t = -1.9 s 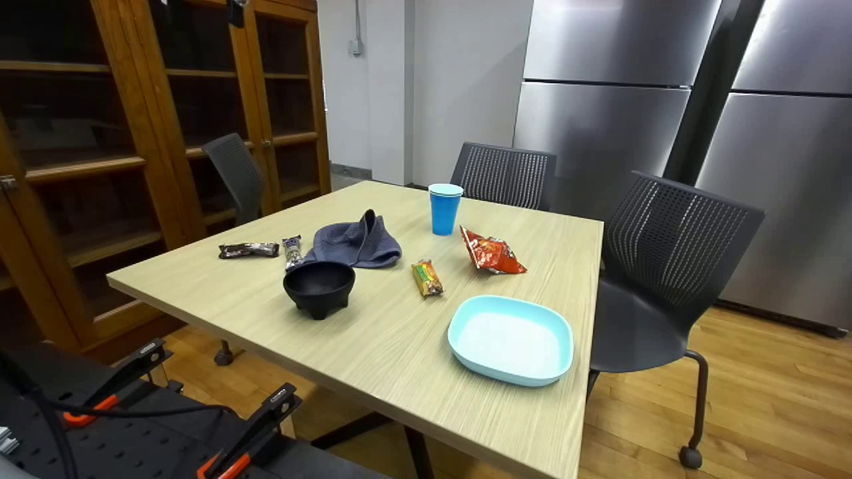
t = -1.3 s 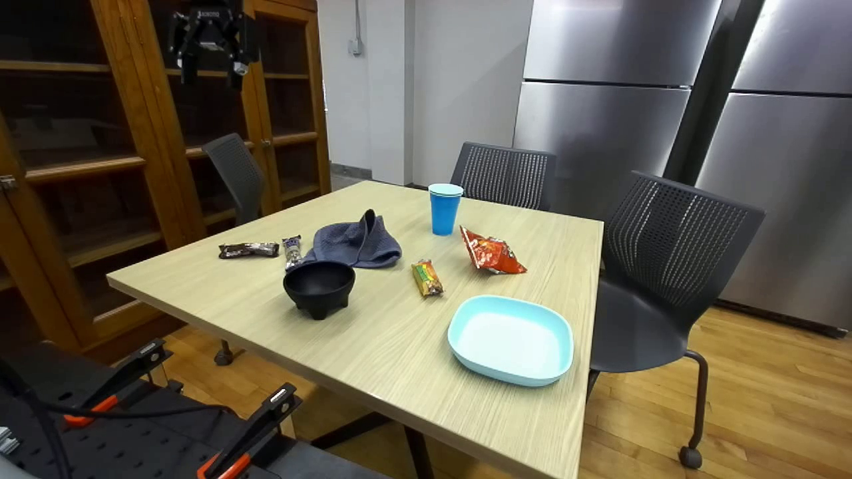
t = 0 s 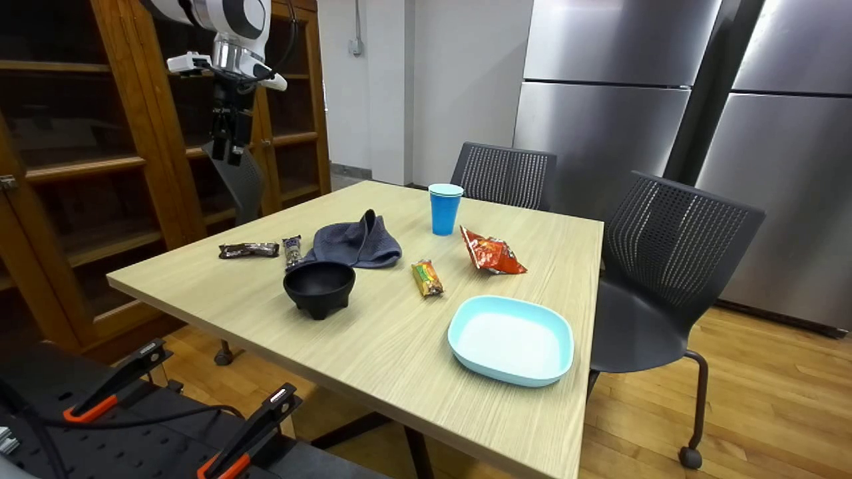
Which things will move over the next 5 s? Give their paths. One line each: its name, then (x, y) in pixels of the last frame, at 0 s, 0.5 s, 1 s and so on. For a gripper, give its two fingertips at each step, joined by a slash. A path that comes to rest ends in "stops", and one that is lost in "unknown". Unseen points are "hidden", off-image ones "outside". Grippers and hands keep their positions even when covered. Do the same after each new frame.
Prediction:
dark brown candy bar: (249, 250) (249, 250) (249, 250) (249, 250) (249, 250) (249, 250) (249, 250) (249, 248) (249, 245) (249, 229) (261, 206)
gripper: (237, 165)/(220, 160) (249, 193)/(236, 187) (253, 196)/(241, 188) (255, 220)/(248, 208) (256, 234)/(254, 222) (256, 248)/(255, 236) (256, 254)/(255, 242) (257, 253)/(257, 246) (259, 250)/(259, 248) (259, 235)/(259, 234) (271, 211)/(271, 209)

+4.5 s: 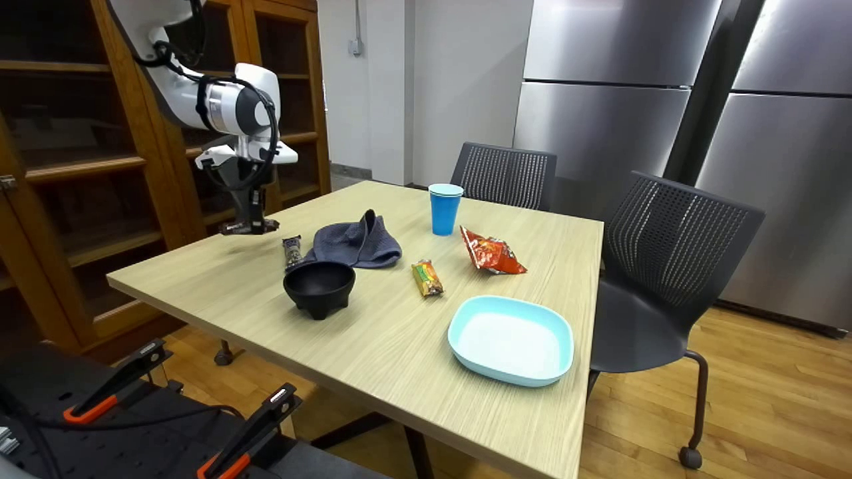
dark brown candy bar: (249, 228) (262, 205) (282, 194) (303, 193) (325, 199) (349, 206) (376, 213) (403, 224) (430, 240) (453, 254) (469, 266)
gripper: (259, 234)/(259, 232) (272, 210)/(272, 208) (290, 200)/(291, 198) (308, 200)/(310, 198) (331, 209)/(333, 207) (355, 216)/(357, 214) (381, 225)/(384, 222) (407, 235)/(410, 232) (434, 254)/(437, 251) (458, 271)/(462, 268) (482, 289)/(487, 287)

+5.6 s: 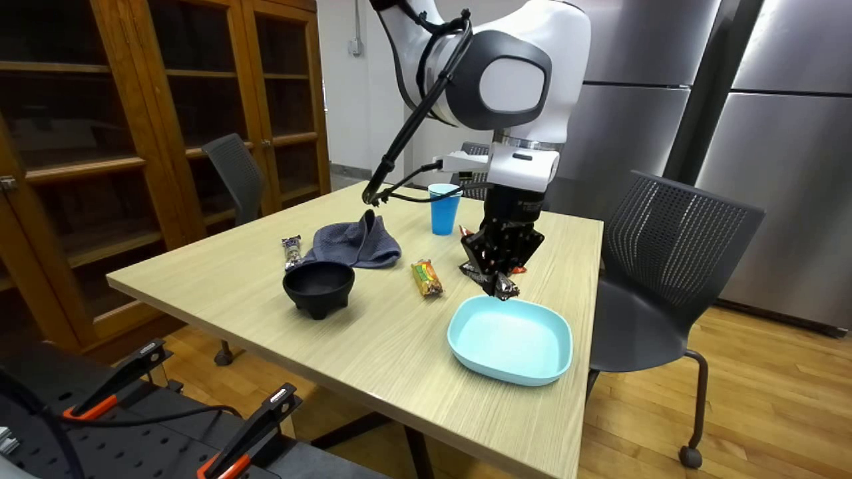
dark brown candy bar: (489, 279) (487, 296) (481, 303) (484, 312) (487, 321) stops
gripper: (489, 296)/(495, 294) (486, 312)/(492, 311) (479, 319)/(485, 317) (478, 321)/(484, 320) (473, 317)/(498, 313) (452, 280)/(499, 270) (437, 256)/(480, 244) (438, 257)/(480, 244) (431, 257)/(474, 246) (416, 265)/(458, 255) (415, 274)/(456, 265)

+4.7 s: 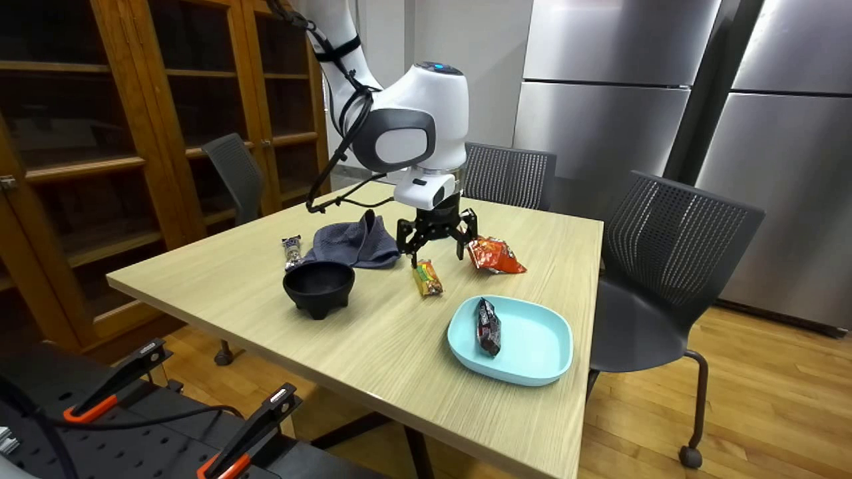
orange and green granola bar: (426, 278) (426, 278) (426, 278) (427, 278) (427, 278) (430, 278) (440, 277) (453, 270) (479, 266) (506, 277) (527, 297)
gripper: (416, 268)/(457, 259) (416, 276)/(455, 267) (416, 277)/(455, 267) (418, 278)/(456, 269) (418, 280)/(456, 270) (418, 281)/(455, 272) (429, 282)/(446, 278) (442, 278)/(459, 274) (464, 270)/(482, 266) (493, 283)/(514, 282) (514, 301)/(537, 302)

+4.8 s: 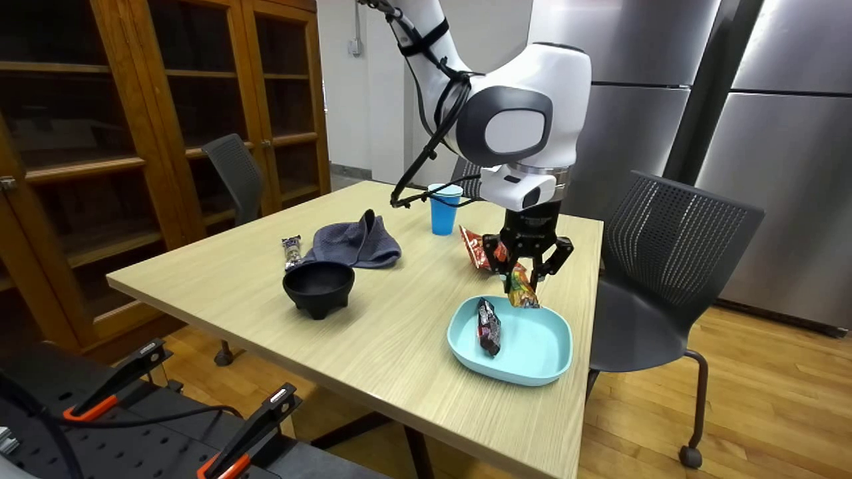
orange and green granola bar: (520, 287) (536, 310) (541, 327) (535, 338) stops
gripper: (507, 293)/(529, 294) (524, 314)/(548, 317) (526, 328)/(555, 333) (517, 306)/(573, 313) (490, 268)/(540, 266) (445, 236)/(489, 229) (392, 221)/(432, 211) (345, 220)/(385, 210) (339, 220)/(379, 210) (333, 219)/(372, 210) (313, 219)/(352, 213)

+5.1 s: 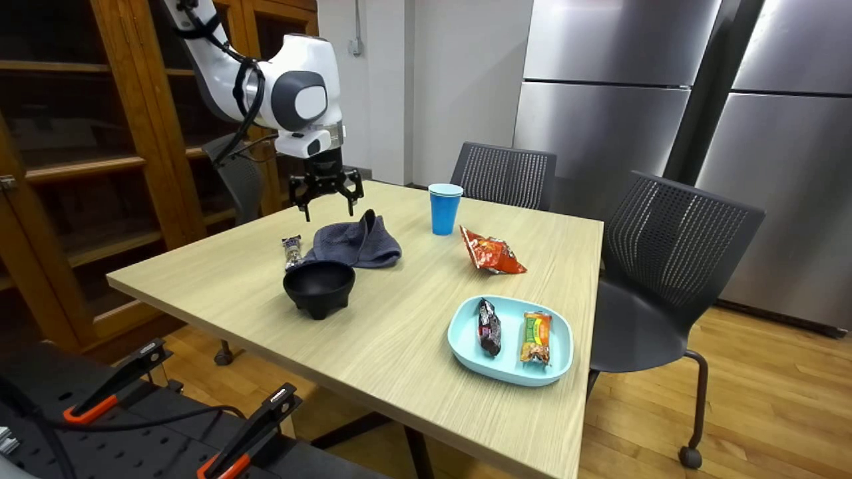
silver and black snack bar: (293, 253) (293, 253) (293, 253) (293, 253) (293, 252) (294, 251) (295, 249) (297, 241) (306, 226) (333, 222) (363, 225)
gripper: (311, 220)/(350, 214) (291, 228)/(329, 223) (278, 242)/(316, 237) (275, 252)/(313, 247) (271, 252)/(309, 248) (283, 253)/(302, 250) (288, 252)/(300, 250) (290, 242)/(302, 240) (298, 225)/(310, 223) (328, 219)/(340, 218) (358, 223)/(370, 223)

